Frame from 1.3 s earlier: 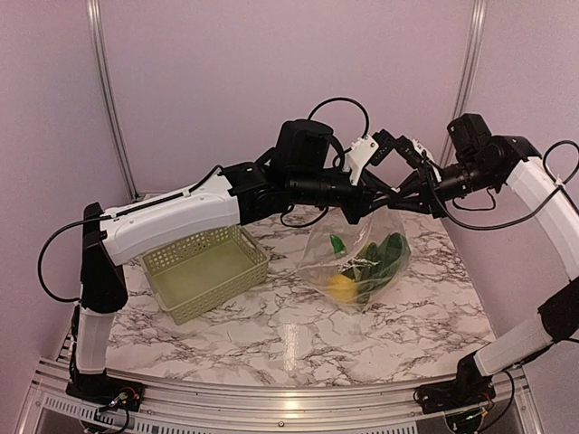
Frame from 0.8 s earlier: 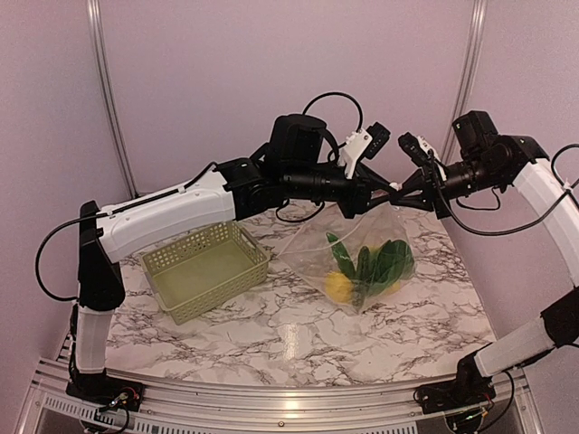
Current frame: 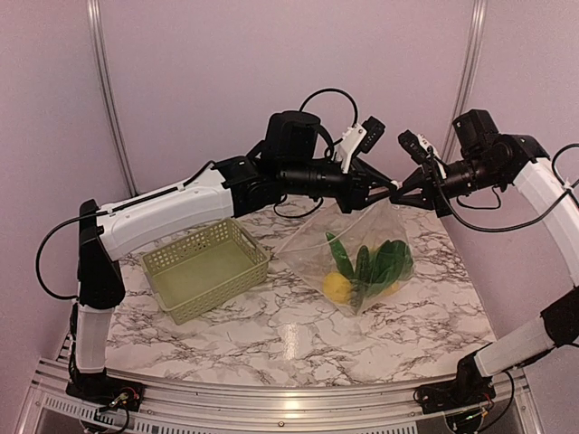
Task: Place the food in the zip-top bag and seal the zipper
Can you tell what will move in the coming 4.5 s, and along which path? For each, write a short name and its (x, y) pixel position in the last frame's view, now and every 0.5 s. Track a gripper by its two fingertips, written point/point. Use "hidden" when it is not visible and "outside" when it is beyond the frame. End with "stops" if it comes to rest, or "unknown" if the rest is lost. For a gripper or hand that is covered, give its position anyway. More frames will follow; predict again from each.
clear zip-top bag: (351, 253) (350, 253) (350, 253) (350, 251) (358, 244) (367, 240) (372, 237) (373, 236) (365, 222) (355, 234)
yellow lemon: (337, 288) (337, 288) (336, 287) (337, 285) (343, 278) (350, 273) (353, 271) (353, 270) (343, 252) (331, 244)
dark green cucumber: (360, 278) (359, 278) (359, 278) (359, 276) (364, 270) (371, 265) (375, 263) (375, 262) (364, 246) (352, 244)
slender green vegetable: (340, 256) (339, 256) (339, 255) (340, 253) (348, 247) (356, 242) (360, 239) (360, 238) (353, 222) (344, 234)
leafy green vegetable: (390, 264) (389, 265) (389, 265) (390, 263) (394, 257) (399, 254) (401, 252) (400, 251) (388, 240) (373, 245)
yellow corn cob: (385, 288) (383, 290) (383, 290) (383, 289) (388, 284) (392, 280) (393, 278) (392, 277) (379, 265) (367, 245)
robot's left gripper: (388, 184)/(394, 190) (389, 181)/(393, 186) (392, 180)/(396, 186) (393, 185)/(395, 187) (387, 185)/(388, 187) (358, 198)/(360, 200) (328, 213)/(329, 216) (316, 218)/(318, 221) (312, 199)/(313, 201) (312, 195)/(314, 198)
robot's right gripper: (391, 200)/(391, 200) (391, 200)/(391, 200) (391, 200)/(391, 200) (390, 198)/(390, 198) (399, 191)/(399, 191) (410, 185)/(410, 185) (415, 184)/(415, 184) (414, 183)/(414, 183) (409, 178)/(409, 178) (404, 190)/(404, 189)

